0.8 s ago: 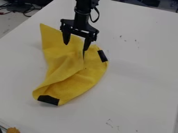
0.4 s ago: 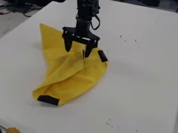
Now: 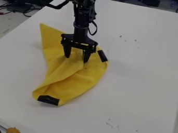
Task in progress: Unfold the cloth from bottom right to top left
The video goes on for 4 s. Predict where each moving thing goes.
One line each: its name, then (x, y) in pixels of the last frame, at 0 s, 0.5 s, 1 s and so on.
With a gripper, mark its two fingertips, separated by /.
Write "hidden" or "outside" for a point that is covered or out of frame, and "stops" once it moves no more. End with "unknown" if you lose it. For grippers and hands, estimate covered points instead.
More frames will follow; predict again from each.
yellow cloth with black tape: (70, 65) (70, 65) (69, 65) (62, 70) (56, 74) (52, 77) (49, 81) stops
black robot gripper: (67, 58)/(85, 63) (72, 59)/(79, 61) (69, 47)/(75, 49) (37, 60)/(44, 63) (13, 70)/(21, 73) (2, 78)/(10, 81) (0, 86)/(6, 89) (0, 84)/(5, 85) (0, 72)/(12, 73)

